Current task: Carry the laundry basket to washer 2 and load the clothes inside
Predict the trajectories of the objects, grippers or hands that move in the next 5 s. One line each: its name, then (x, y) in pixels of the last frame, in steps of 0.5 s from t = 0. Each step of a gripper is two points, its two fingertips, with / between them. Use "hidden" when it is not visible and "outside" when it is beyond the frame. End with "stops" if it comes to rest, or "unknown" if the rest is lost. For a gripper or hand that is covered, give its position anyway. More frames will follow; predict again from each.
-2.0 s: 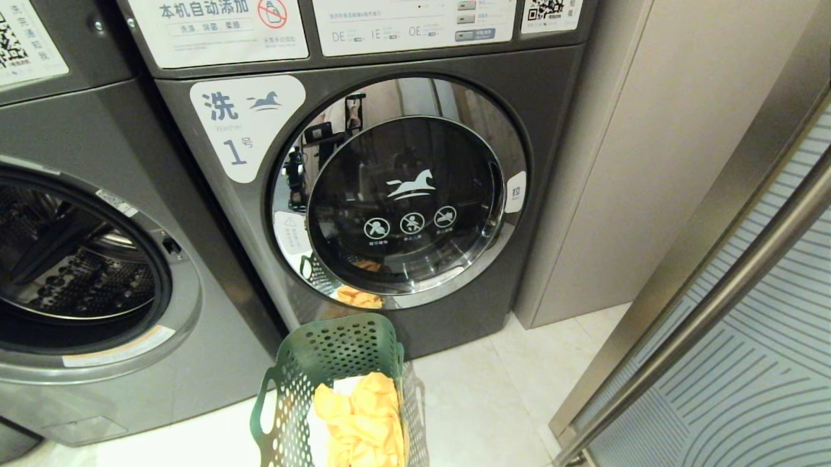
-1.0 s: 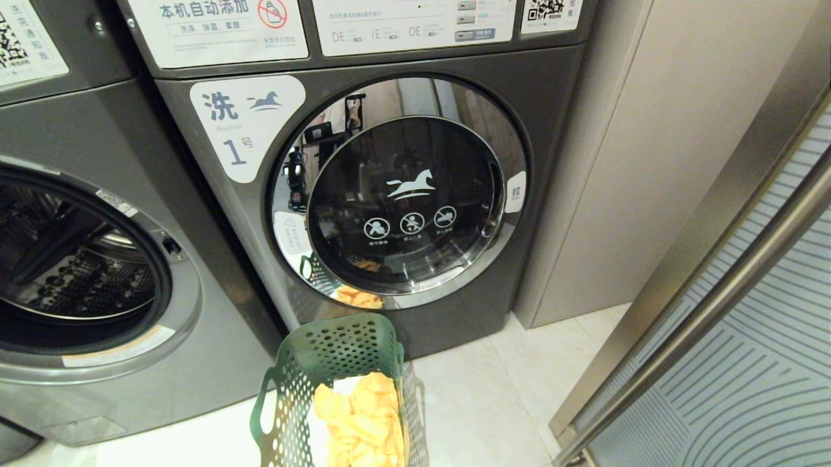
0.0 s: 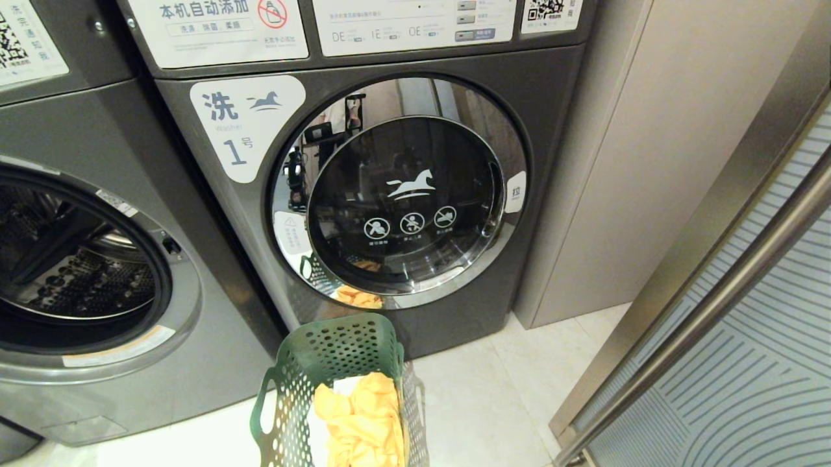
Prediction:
yellow garment: (362, 427) (362, 427) (362, 427) (362, 427) (379, 424) (409, 419) (427, 416) (456, 414) (494, 414) (534, 413) (574, 413)
white shirt with blue print: (344, 428) (344, 428) (344, 428) (344, 428) (360, 426) (391, 421) (409, 418) (437, 417) (474, 415) (515, 414) (556, 412)
red garment: hidden hidden hidden hidden hidden (412, 450) (415, 449) (445, 448) (481, 444) (523, 441) (566, 440)
green laundry basket: (340, 413) (340, 413) (340, 413) (340, 413) (359, 410) (393, 405) (413, 401) (451, 400) (501, 400) (548, 399) (592, 398)

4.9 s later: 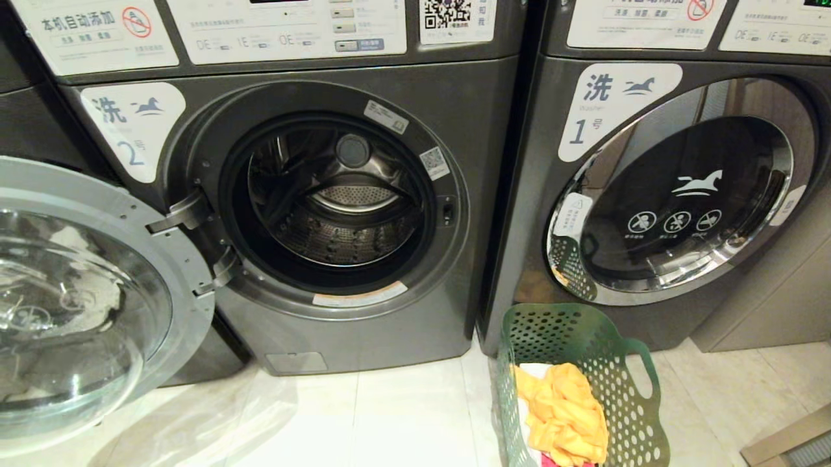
yellow garment: (564, 413) (602, 412) (612, 411) (613, 411) (616, 402) (623, 387) (628, 376) (632, 368) (637, 377) (641, 393) (646, 409)
white shirt with blue print: (545, 413) (584, 410) (593, 409) (595, 409) (598, 398) (604, 383) (610, 371) (614, 364) (619, 372) (625, 388) (630, 404)
red garment: (554, 440) (597, 440) (608, 440) (609, 440) (611, 433) (615, 420) (619, 410) (622, 402) hidden hidden hidden
green laundry basket: (582, 398) (620, 397) (629, 396) (630, 396) (633, 387) (641, 373) (648, 364) (653, 359) (659, 369) (666, 386) (673, 403)

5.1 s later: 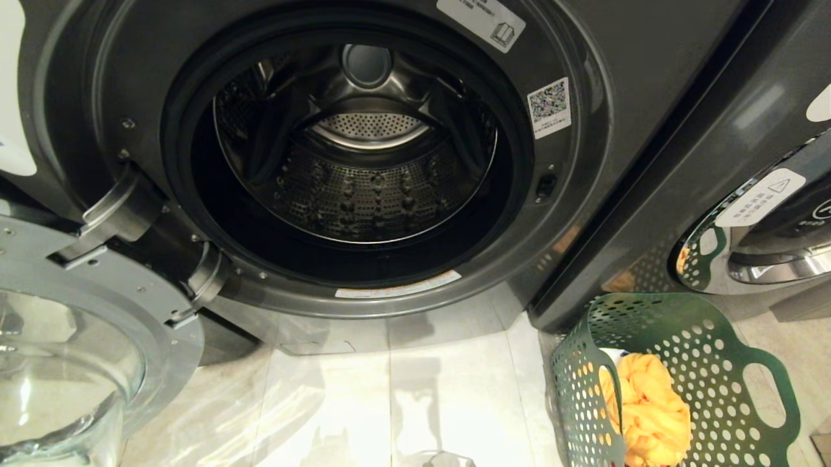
robot's right gripper: outside outside outside outside outside (717, 422)/(760, 435) (662, 400)/(710, 409) (649, 412)/(693, 406) (633, 427)/(668, 409) (619, 426)/(649, 401) (614, 435)/(642, 409)

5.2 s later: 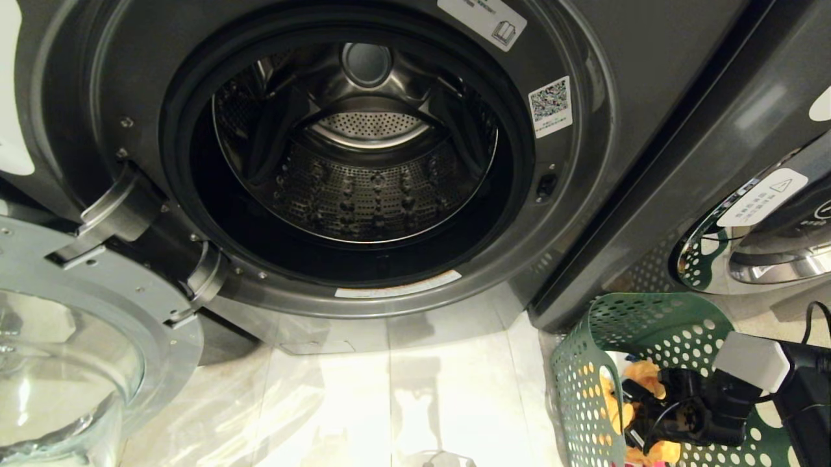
yellow garment: (641, 415) (642, 415) (647, 417) (661, 418) (715, 386) (758, 348) (694, 308) (533, 238) (387, 214) (371, 191) (380, 186)
robot's right gripper: (615, 433)/(640, 410) (625, 423)/(632, 417) (632, 423)/(642, 419) (663, 416)/(675, 413) (727, 383)/(744, 379) (829, 339)/outside (782, 335)/(796, 306) (545, 234)/(560, 211) (411, 202)/(429, 183) (374, 170)/(394, 156) (377, 136)/(395, 128)

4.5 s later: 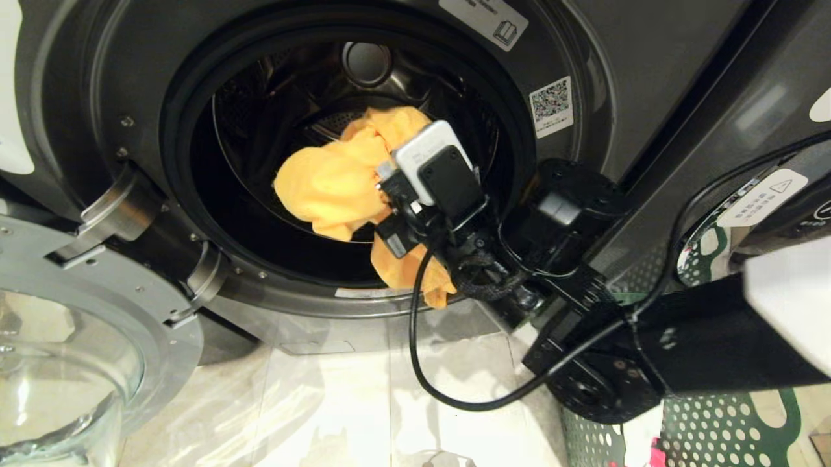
yellow garment: (370, 189) (381, 186) (397, 194) (399, 212) (391, 226) stops
robot's right gripper: (373, 163)/(393, 150) (378, 137)/(397, 129) (391, 167)/(421, 154) (387, 191)/(431, 169) (389, 203)/(440, 185) (386, 192)/(444, 175) (408, 282)/(471, 247) (544, 419)/(608, 373) (710, 419)/(812, 445) (712, 419)/(808, 464) (656, 391)/(720, 429)

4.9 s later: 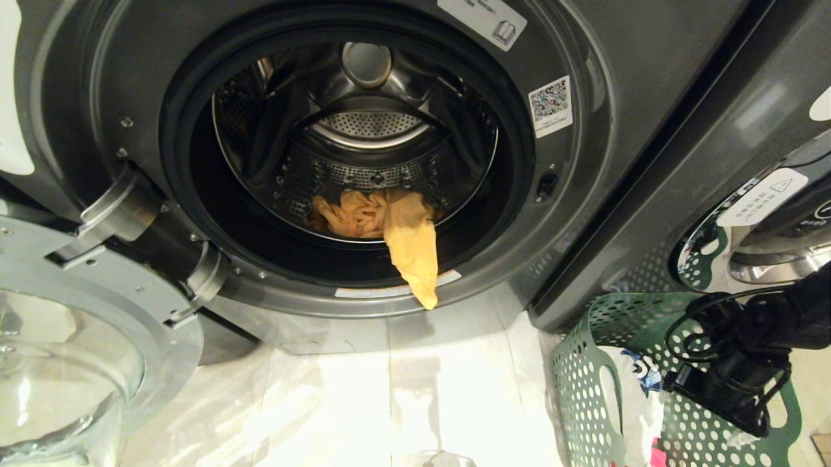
white shirt with blue print: (631, 406) (631, 406) (631, 406) (632, 407) (635, 410) (635, 410) (640, 411) (655, 410) (719, 401) (755, 390) (727, 378)
red garment: (639, 451) (639, 451) (639, 451) (639, 452) (642, 453) (643, 453) (647, 454) hidden hidden (669, 380) (643, 398)
robot's right gripper: (663, 396)/(731, 437) (617, 361)/(664, 384) (590, 359)/(632, 378) (591, 364)/(635, 377) (594, 376)/(638, 388) (603, 380)/(624, 386) (617, 384)/(626, 387) (647, 382)/(656, 385) (737, 365)/(749, 367) outside outside

